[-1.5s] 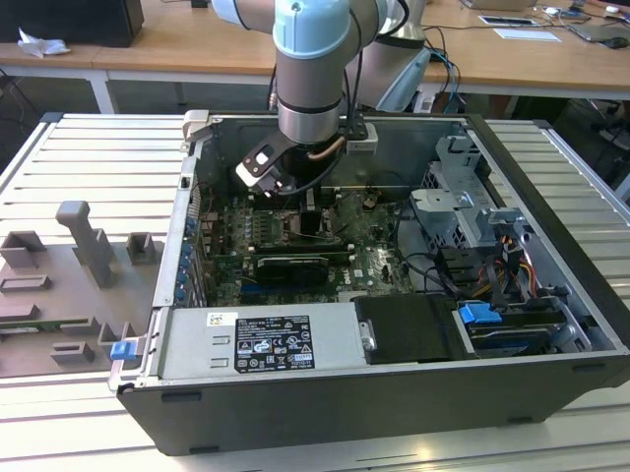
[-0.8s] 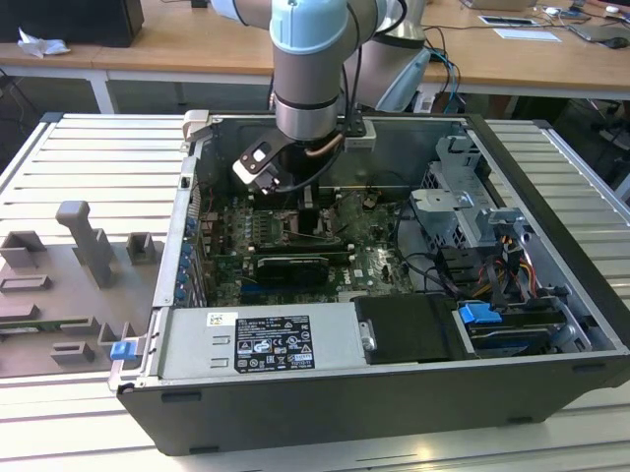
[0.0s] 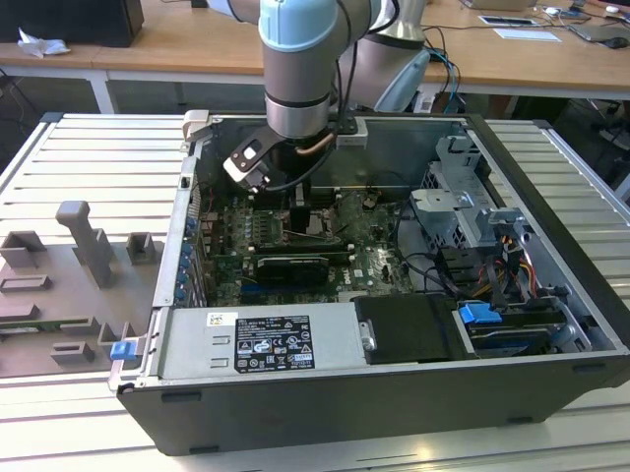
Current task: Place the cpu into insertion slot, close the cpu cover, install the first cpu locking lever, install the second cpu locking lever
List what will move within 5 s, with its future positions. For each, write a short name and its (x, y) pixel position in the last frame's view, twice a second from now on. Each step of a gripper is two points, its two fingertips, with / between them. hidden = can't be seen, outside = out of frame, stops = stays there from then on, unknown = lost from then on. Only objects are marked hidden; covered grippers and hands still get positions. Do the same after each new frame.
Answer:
gripper: (298, 234)/(296, 210) (294, 233)/(293, 209) (292, 230)/(291, 206) (285, 230)/(284, 205) (282, 230)/(281, 205) (282, 230)/(281, 205) (286, 229)/(285, 205) (296, 229)/(294, 204) (300, 229)/(298, 204) (305, 228)/(303, 207) (305, 225)/(304, 213)

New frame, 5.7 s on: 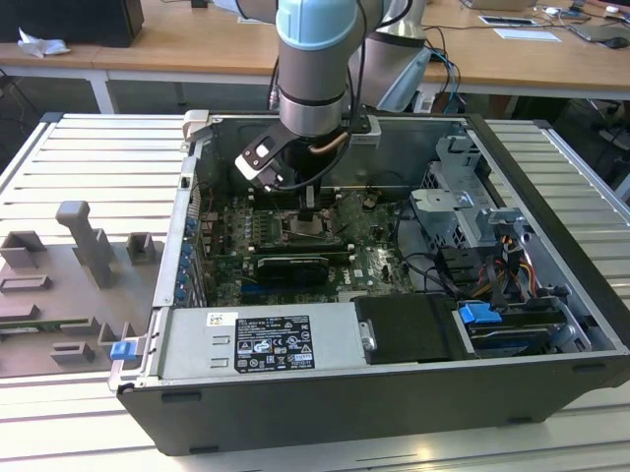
gripper: (305, 220)/(305, 220) (308, 220)/(308, 220) (309, 219)/(309, 218) (309, 218)/(309, 217) (310, 216)/(310, 216) (311, 213)/(311, 213) (312, 213)/(312, 213) (313, 207)/(313, 207) (314, 198)/(314, 198) (319, 198)/(319, 198) (322, 195)/(322, 195)

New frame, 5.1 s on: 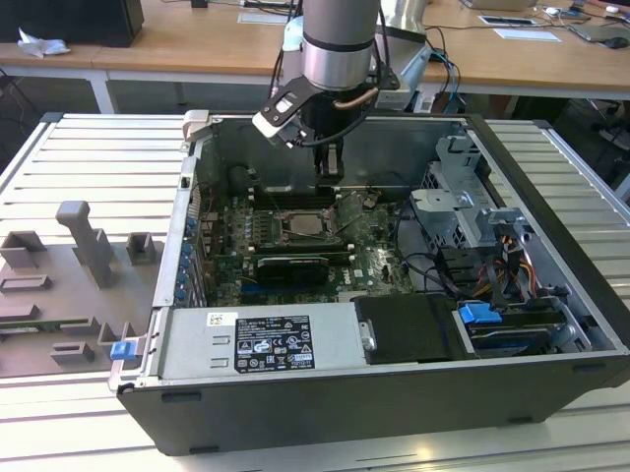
gripper: (323, 195)/(323, 194) (334, 194)/(334, 194) (342, 194)/(342, 194) (347, 194)/(347, 194) (351, 194)/(351, 194) (358, 194)/(358, 194) (367, 195)/(367, 195) (370, 196)/(370, 196) (371, 199)/(371, 198) (372, 201)/(372, 201) (372, 205)/(372, 205)

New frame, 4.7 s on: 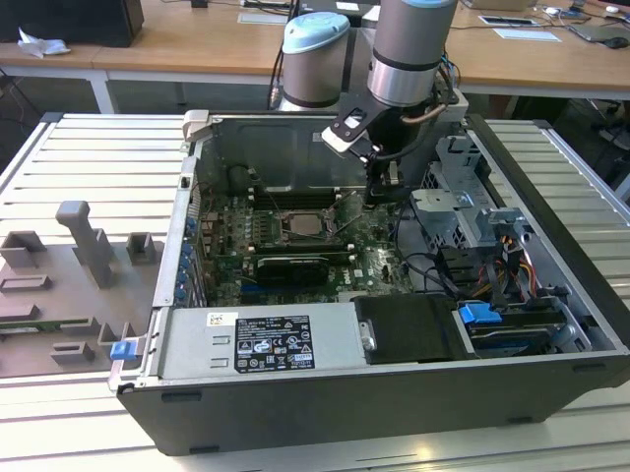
metal CPU socket cover: (345, 211) (344, 211) (342, 209) (338, 207) (334, 207) (331, 206) (326, 207) (313, 215) (309, 221) stops
gripper: (372, 203)/(372, 203) (371, 205)/(371, 205) (365, 205)/(365, 205) (357, 205)/(357, 205) (352, 205)/(352, 205) (349, 205)/(349, 205) (342, 206)/(342, 205) (335, 206)/(335, 206) (328, 209)/(328, 209) (324, 212)/(324, 212) (320, 212)/(320, 212)

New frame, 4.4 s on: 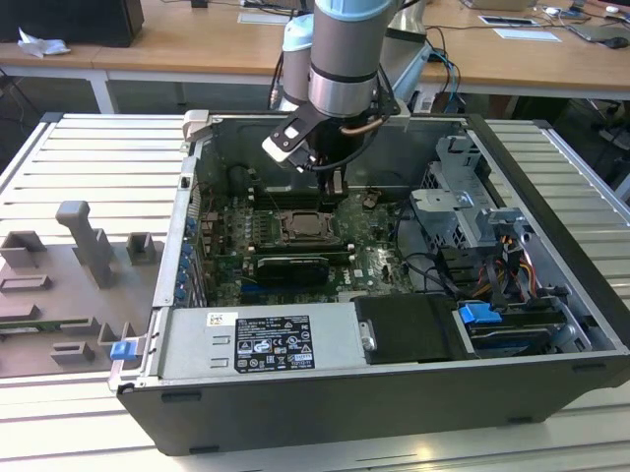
gripper: (324, 212)/(324, 211) (320, 212)/(320, 212) (314, 212)/(314, 212) (310, 211)/(310, 211) (308, 211)/(308, 211) (308, 206)/(308, 205) (309, 193)/(309, 193) stops

